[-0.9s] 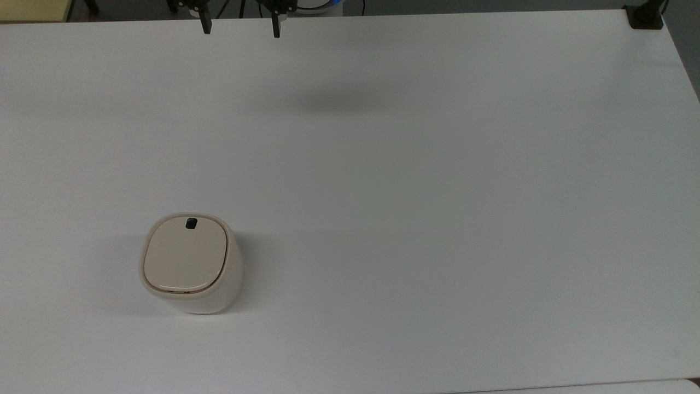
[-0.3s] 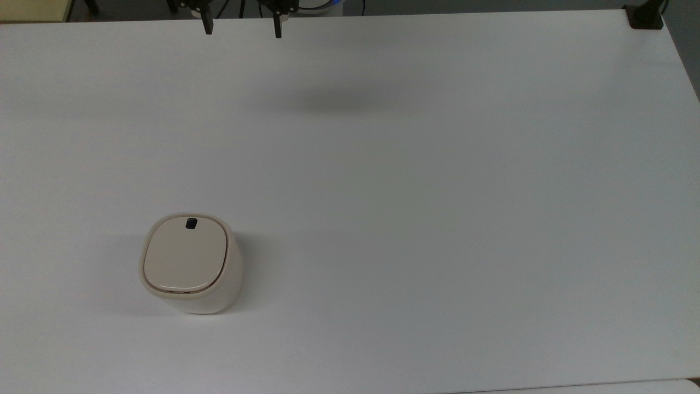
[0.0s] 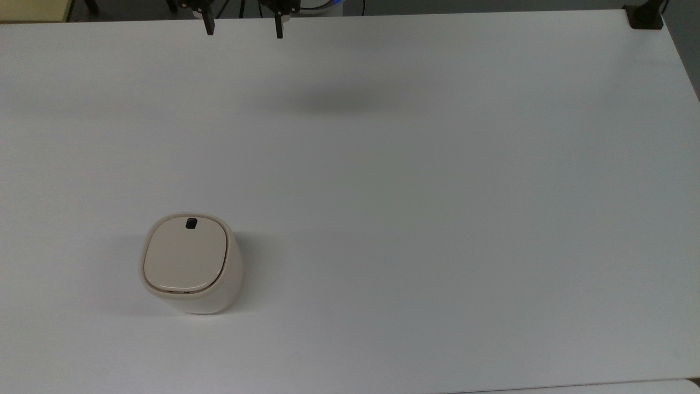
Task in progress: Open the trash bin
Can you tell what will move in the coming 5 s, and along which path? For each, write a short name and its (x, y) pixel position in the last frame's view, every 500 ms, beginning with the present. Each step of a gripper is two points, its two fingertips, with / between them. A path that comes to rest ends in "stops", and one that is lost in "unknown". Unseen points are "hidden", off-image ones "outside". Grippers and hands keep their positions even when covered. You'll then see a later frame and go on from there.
beige trash bin lid: (186, 254) (186, 254) (186, 254) (186, 254) (186, 254) (186, 254) (186, 255) (174, 266) (168, 271) stops
gripper: (216, 33)/(278, 37) (215, 35)/(277, 39) (181, 84)/(245, 91) (158, 149)/(198, 159) (180, 204)/(180, 205) (190, 225)/(190, 226) (191, 228)/(192, 229) (168, 216)/(169, 216) (162, 142)/(163, 142) (203, 63)/(206, 64) (242, 36)/(276, 42)

